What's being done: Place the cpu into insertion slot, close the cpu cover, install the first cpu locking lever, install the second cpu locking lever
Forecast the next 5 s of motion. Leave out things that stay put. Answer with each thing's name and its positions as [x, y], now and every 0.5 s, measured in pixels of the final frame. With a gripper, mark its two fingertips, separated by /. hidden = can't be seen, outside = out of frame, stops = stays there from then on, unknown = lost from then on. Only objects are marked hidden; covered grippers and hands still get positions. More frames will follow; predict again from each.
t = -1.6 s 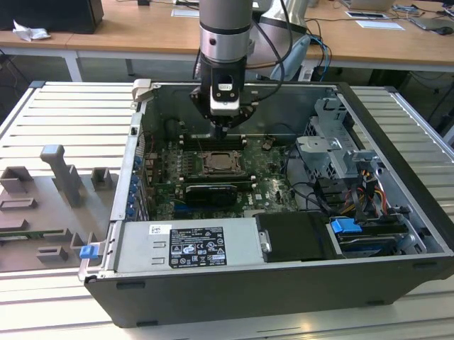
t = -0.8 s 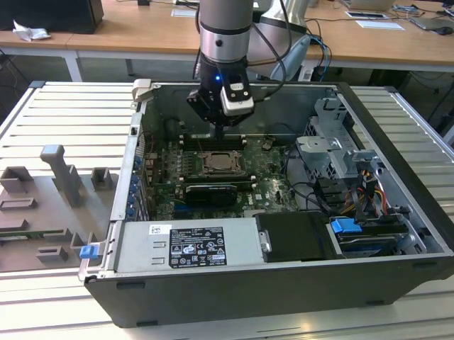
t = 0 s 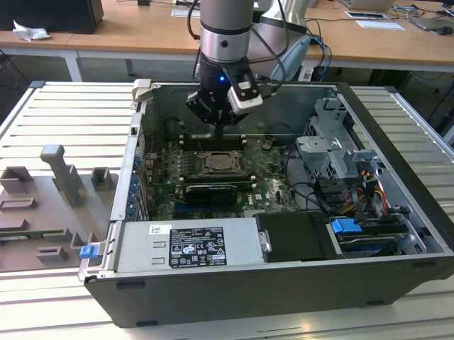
gripper: [219, 139]/[219, 139] [219, 139]/[218, 139] [218, 139]/[218, 139] [212, 139]/[212, 139] [205, 139]/[205, 139] [197, 140]/[197, 140] [193, 140]/[192, 140] [190, 139]/[190, 139] stops

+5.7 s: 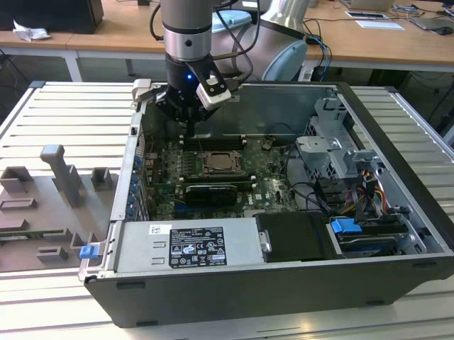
thin metal CPU locking lever: [200, 144] [202, 143] [209, 143] [214, 144] stops
gripper: [191, 136]/[191, 136] [196, 136]/[196, 136] [201, 136]/[201, 136] [207, 136]/[207, 136] [209, 136]/[208, 136] [209, 136]/[209, 136] [209, 136]/[209, 136] [214, 138]/[214, 138] [217, 138]/[217, 138] stops

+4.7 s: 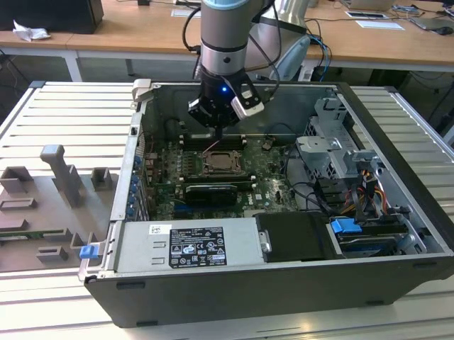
gripper: [218, 139]/[218, 139] [220, 141]/[220, 141] [223, 143]/[223, 143] [225, 145]/[225, 145] [226, 147]/[226, 147] stops

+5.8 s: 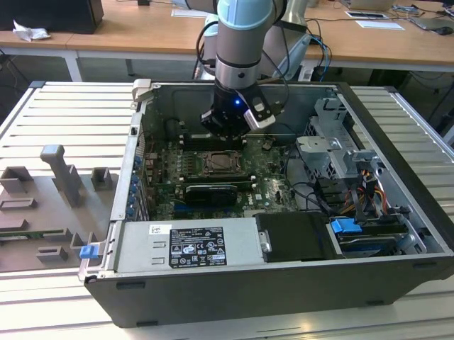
gripper: [228, 148]/[228, 148] [228, 148]/[228, 148] [228, 149]/[228, 149] [228, 149]/[228, 149] [229, 150]/[228, 150] [229, 151]/[228, 151] [229, 151]/[229, 151] [229, 149]/[229, 149] [230, 143]/[229, 143] [230, 140]/[230, 140] [231, 134]/[230, 134]

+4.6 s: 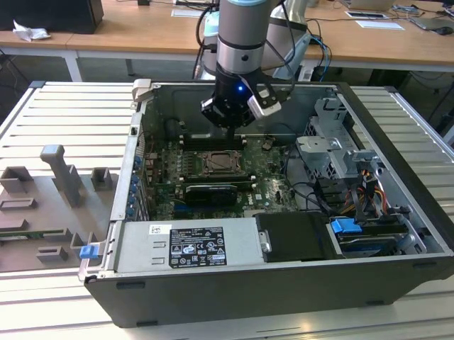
gripper: [230, 140]/[230, 140] [231, 134]/[230, 134] [232, 141]/[232, 141] [231, 148]/[231, 148] [231, 152]/[231, 152] [230, 160]/[230, 160] [223, 165]/[222, 165] [214, 171]/[214, 171] [213, 173]/[212, 173] [210, 175]/[210, 175] [209, 176]/[208, 176]

